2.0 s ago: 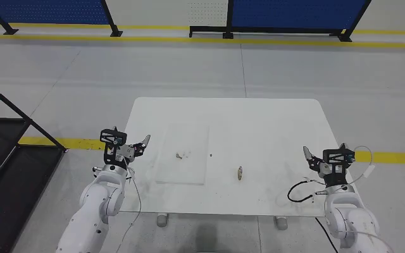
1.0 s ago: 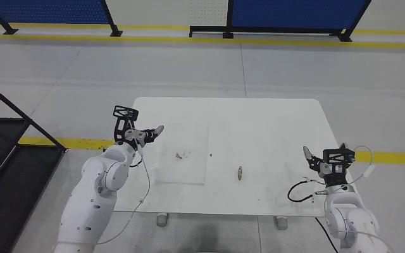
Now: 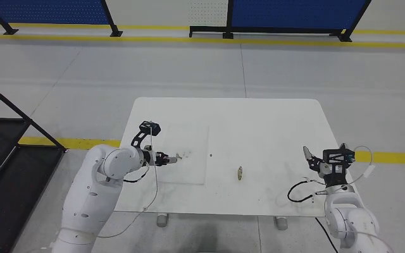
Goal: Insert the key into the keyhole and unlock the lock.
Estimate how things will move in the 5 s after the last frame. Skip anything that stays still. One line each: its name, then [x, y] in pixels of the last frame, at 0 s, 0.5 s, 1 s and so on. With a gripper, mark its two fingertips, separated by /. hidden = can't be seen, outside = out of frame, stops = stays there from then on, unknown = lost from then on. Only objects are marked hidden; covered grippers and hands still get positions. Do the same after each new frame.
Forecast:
small silver key: [178, 156] [178, 156] [178, 156] [178, 156] [178, 156] [179, 156] [179, 156] [180, 154] [181, 152] [176, 151] [165, 151]
robot's left gripper: [151, 152]/[179, 160] [154, 158]/[183, 162] [164, 152]/[191, 154] [172, 151]/[190, 152] [174, 153]/[183, 153] [176, 155]/[181, 155] [177, 156]/[181, 156] [180, 156]/[181, 156] [180, 155]/[180, 155] [180, 152]/[180, 152] [161, 154]/[161, 154]

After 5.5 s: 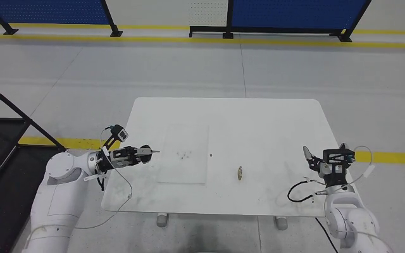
robot's right gripper: [300, 148]/[343, 146] [283, 154]/[322, 146] [253, 157]/[286, 145] [235, 168]/[265, 157] [233, 170]/[263, 159] [227, 178]/[257, 165] [224, 179]/[255, 167] [224, 177]/[255, 168] [225, 177]/[251, 170] [229, 177]/[245, 173] [232, 176]/[243, 174]

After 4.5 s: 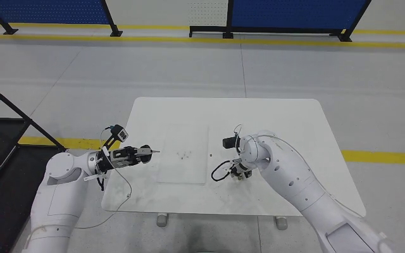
small silver key: [154, 151] [154, 151] [154, 151] [154, 151] [154, 151] [154, 151] [154, 151] [154, 151] [158, 154] [174, 164] [193, 167]
brass padlock: [240, 173] [240, 173] [240, 173] [239, 171] [237, 165] [229, 158] stops
robot's left gripper: [153, 150]/[153, 150] [153, 150]/[153, 150] [153, 150]/[153, 150] [153, 150]/[153, 150] [153, 150]/[153, 150] [153, 150]/[153, 150] [153, 150]/[153, 150] [153, 150]/[153, 150] [153, 150]/[153, 150] [176, 166]/[176, 165] [193, 167]/[193, 166]
robot's right gripper: [229, 177]/[245, 173] [232, 176]/[243, 174] [234, 175]/[243, 173] [236, 170]/[237, 170] [232, 163]/[232, 164] [223, 155]/[223, 156] stops

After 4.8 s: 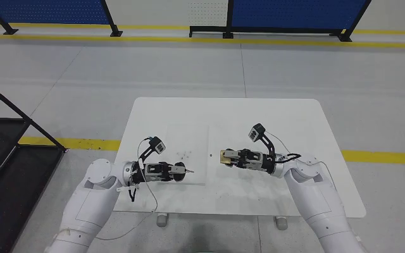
small silver key: [188, 171] [199, 161] [201, 161] [208, 159] [213, 158] [214, 157] [215, 156] [211, 154] [206, 153] [202, 155] [199, 156]
robot's left gripper: [187, 170]/[187, 169] [199, 160]/[199, 160] [200, 159]/[200, 159] [209, 155]/[209, 155] [212, 158]/[212, 158] [213, 156]/[213, 156] [214, 155]/[214, 155] [213, 155]/[213, 155] [203, 151]/[203, 151] [198, 154]/[198, 154] [199, 156]/[199, 156]

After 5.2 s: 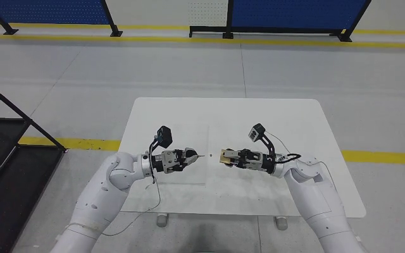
small silver key: [199, 156] [195, 155] [192, 155] [193, 151] [196, 154] [196, 162] [197, 169] [200, 171] [202, 171] stops
brass padlock: [228, 157] [228, 157] [228, 157] [228, 157] [228, 157] [223, 163] [219, 168] stops
robot's left gripper: [199, 156]/[199, 156] [196, 155]/[196, 155] [193, 155]/[193, 156] [193, 152]/[193, 152] [196, 155]/[196, 155] [193, 164]/[193, 164] [197, 170]/[197, 170] [198, 172]/[198, 172] [201, 173]/[201, 173] [202, 170]/[202, 170] [203, 170]/[203, 170]
robot's right gripper: [223, 154]/[223, 155] [223, 154]/[223, 155] [223, 154]/[223, 155] [223, 154]/[223, 155] [223, 154]/[223, 155] [218, 162]/[218, 162] [213, 167]/[213, 168] stops

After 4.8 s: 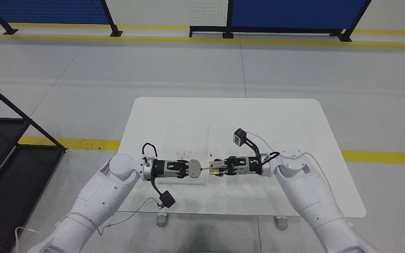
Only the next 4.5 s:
robot's left gripper: [202, 170]/[202, 170] [203, 170]/[203, 170] [203, 171]/[203, 171] [205, 171]/[205, 171] [207, 170]/[207, 170] [209, 169]/[209, 169] [208, 167]/[208, 171] [198, 147]/[195, 172] [195, 142]/[194, 181] [191, 135]/[193, 175]

